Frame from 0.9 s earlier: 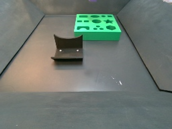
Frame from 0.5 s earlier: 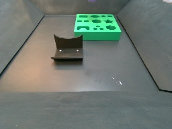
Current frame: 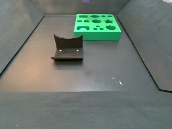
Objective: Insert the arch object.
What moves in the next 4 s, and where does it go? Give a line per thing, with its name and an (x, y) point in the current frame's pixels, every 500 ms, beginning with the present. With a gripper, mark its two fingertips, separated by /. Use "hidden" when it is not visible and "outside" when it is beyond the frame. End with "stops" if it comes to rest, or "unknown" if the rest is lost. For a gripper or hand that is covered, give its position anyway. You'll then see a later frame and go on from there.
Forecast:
purple arch-shaped peg: (86, 1) (82, 2) (78, 3) (79, 6) (81, 8) (83, 10) (85, 13) (84, 13) (83, 14)
robot gripper: outside outside outside outside outside outside (89, 1)/(88, 1) (88, 5)/(87, 3) (87, 8)/(86, 6)

